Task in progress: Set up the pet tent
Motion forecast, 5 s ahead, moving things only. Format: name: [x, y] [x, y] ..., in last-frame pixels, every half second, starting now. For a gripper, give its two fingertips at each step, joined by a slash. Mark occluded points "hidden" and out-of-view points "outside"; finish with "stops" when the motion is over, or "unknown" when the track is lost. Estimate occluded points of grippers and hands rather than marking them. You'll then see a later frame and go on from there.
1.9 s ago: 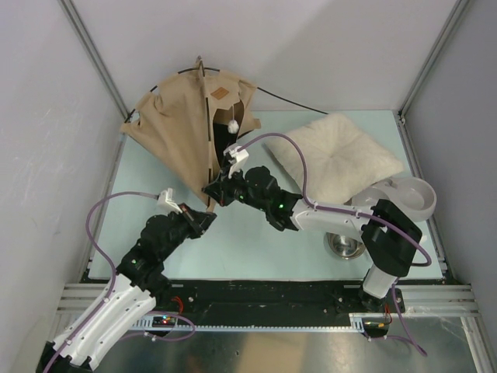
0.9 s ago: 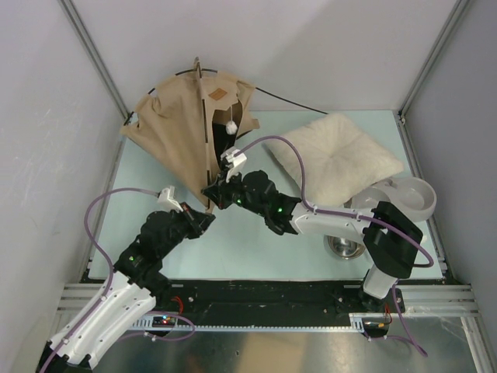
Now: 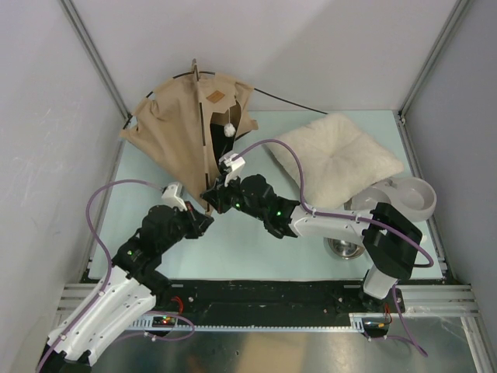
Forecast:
tan fabric pet tent: [189, 128] [189, 128] [191, 129] [193, 131] [193, 135] [189, 144] [186, 153] [185, 155] [181, 159] [177, 158] [174, 157]
thin black tent pole: [221, 78] [221, 78] [221, 78] [222, 79] [224, 81] [227, 86] [231, 91] [233, 93] [227, 106] [220, 106] [217, 104]
robot's left gripper: [212, 219]/[212, 219] [213, 219]/[213, 219] [212, 222]/[212, 222] [209, 229]/[214, 229] [180, 210]/[195, 209] [165, 189]/[188, 185] [156, 177]/[177, 168] [171, 173]/[176, 171] [176, 172]/[176, 172] [173, 157]/[173, 157] [165, 149]/[165, 149]
robot's right gripper: [203, 192]/[203, 192] [203, 193]/[203, 193] [203, 197]/[203, 197] [214, 198]/[214, 198] [214, 206]/[214, 206] [215, 222]/[215, 222] [213, 232]/[213, 232] [215, 234]/[215, 234] [206, 242]/[220, 226] [229, 213]/[251, 191] [291, 176]/[321, 164]

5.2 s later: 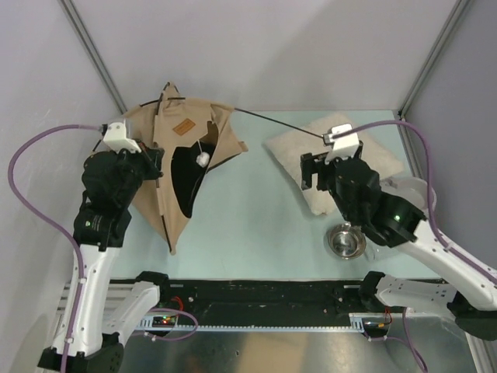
tan fabric pet tent: [173, 157] [171, 158] [172, 156] [175, 153] [180, 150] [190, 161] [189, 163] [185, 160] [183, 156] [191, 152] [201, 144]
thin black tent pole: [216, 104] [214, 104] [214, 104] [218, 100] [229, 99] [247, 120] [241, 133] [238, 142] [237, 149] [236, 150] [231, 161]
robot's left gripper: [161, 148]/[161, 148] [165, 151]/[165, 151] [162, 157]/[162, 157] [161, 156]/[161, 156] [157, 150]/[157, 150] [153, 158]/[162, 157] [139, 164]/[166, 159] [158, 165]/[180, 158] [158, 165]/[182, 159] [169, 166]/[191, 163] [170, 167]/[192, 165]
robot's right gripper: [302, 163]/[333, 155] [296, 155]/[323, 143] [284, 140]/[303, 128] [295, 117]/[296, 117] [307, 115]/[307, 114] [309, 139]/[310, 138] [302, 153]/[302, 152] [286, 167]/[288, 166] [280, 184]/[285, 180] [275, 191]/[275, 191] [262, 200]/[262, 200]

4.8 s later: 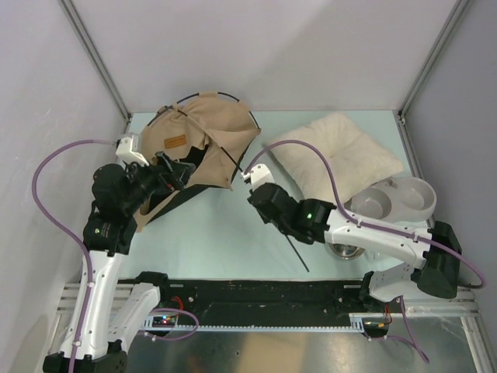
tan fabric pet tent: [194, 151] [208, 136] [213, 127] [195, 131] [192, 134] stops
thin black tent pole: [231, 158] [231, 164] [225, 169] [205, 179] [201, 181] [202, 181] [203, 180] [203, 180] [202, 179] stops
robot's left gripper: [170, 167]/[192, 164] [170, 167]/[192, 165] [182, 172]/[203, 170] [199, 175]/[217, 172] [205, 176]/[208, 176] [210, 177]/[210, 177] [210, 177]/[210, 177] [210, 177]/[210, 177] [199, 180]/[216, 176] [169, 181]/[191, 178] [178, 193]/[197, 188]
robot's right gripper: [263, 201]/[263, 201] [250, 200]/[250, 200] [229, 208]/[229, 208] [212, 221]/[213, 221] [207, 223]/[209, 222] [211, 250]/[222, 242] [215, 276]/[219, 272] [215, 283]/[219, 279] [221, 277]/[221, 277] [222, 275]/[222, 275] [218, 271]/[218, 271]

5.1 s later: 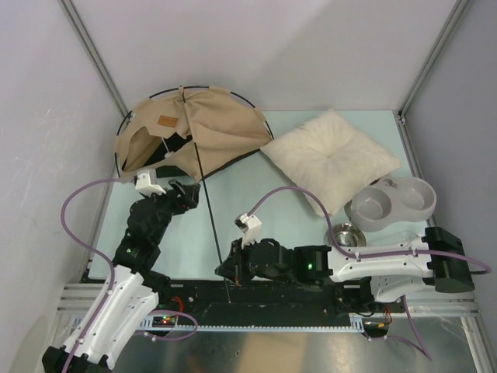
tan fabric pet tent: [190, 132] [190, 132] [190, 132] [190, 133] [189, 134] [186, 141] [184, 141] [181, 136] [183, 133] stops
thin black tent pole: [202, 176] [202, 175] [201, 175] [201, 175] [200, 175] [196, 173] [193, 158] [198, 138] [198, 130] [193, 128] [183, 129]
robot's left gripper: [179, 189]/[198, 184] [187, 187]/[198, 183] [190, 182]/[198, 180] [193, 179]/[197, 178] [197, 178]/[197, 178] [200, 186]/[200, 186] [203, 198]/[203, 198] [205, 204]/[205, 204] [211, 211]/[211, 211] stops
robot's right gripper: [217, 270]/[217, 270] [215, 268]/[215, 268] [214, 268]/[214, 268] [213, 270]/[213, 270] [212, 270]/[212, 270] [205, 265]/[205, 265] [203, 250]/[203, 250] [205, 216]/[205, 216] [200, 196]/[200, 196] [191, 195]/[191, 195] [188, 194]/[188, 194]

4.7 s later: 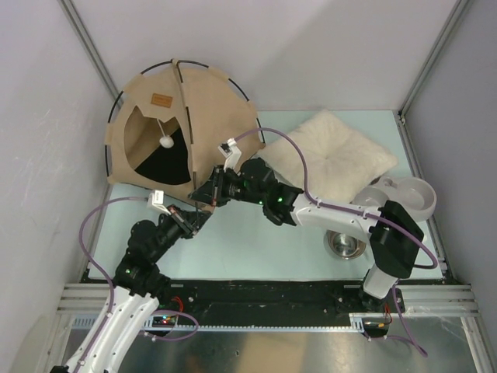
tan fabric pet tent: [181, 131] [181, 134] [180, 137] [184, 141] [184, 143] [185, 143] [185, 141] [185, 137] stops
thin black tent pole: [190, 127] [177, 130] [164, 134] [177, 138] [181, 140] [183, 141] [188, 138] [189, 133] [190, 130] stops
robot's left gripper: [210, 213]/[210, 213] [211, 216]/[211, 216] [210, 221]/[210, 221] [212, 224]/[212, 224] [212, 225]/[212, 225] [212, 227]/[212, 227] [209, 224]/[209, 224] [208, 222]/[208, 222] stops
robot's right gripper: [190, 195]/[190, 195] [185, 198]/[185, 198] [181, 206]/[181, 206] [185, 213]/[190, 209] [187, 226]/[198, 218] [195, 224]/[195, 224] [203, 209]/[203, 209] [198, 203]/[198, 203] [196, 198]/[196, 198] [198, 196]/[198, 196] [200, 196]/[200, 196]

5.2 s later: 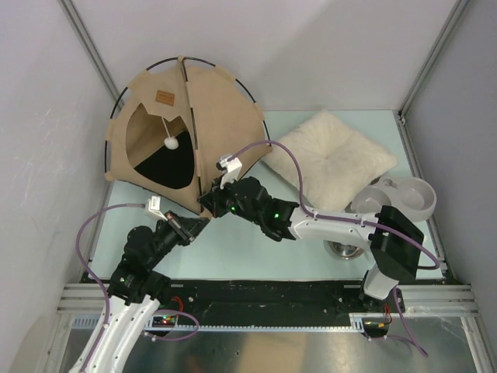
tan fabric pet tent: [186, 134] [185, 135] [185, 137] [185, 138] [185, 136] [183, 139] [182, 140] [182, 142] [185, 146] [195, 145] [199, 150]
thin black tent pole: [194, 129] [194, 131] [193, 132] [193, 133] [195, 131] [188, 134] [186, 136] [185, 137] [189, 142] [205, 140] [215, 145]
robot's left gripper: [208, 220]/[208, 220] [208, 221]/[208, 221] [208, 222]/[208, 222] [209, 222]/[209, 222] [209, 221]/[209, 221] [206, 224]/[206, 224] [205, 223]/[205, 223] [204, 226]/[206, 225] [200, 223]/[205, 222] [175, 212]/[188, 212] [151, 197]/[172, 194]
robot's right gripper: [201, 196]/[201, 196] [202, 199]/[202, 199] [201, 200]/[201, 200] [203, 201]/[203, 201] [204, 200]/[204, 200] [199, 205]/[199, 205] [198, 206]/[198, 206] [201, 212]/[201, 212] [208, 216]/[208, 216] [231, 209]/[231, 209] [236, 210]/[254, 195]

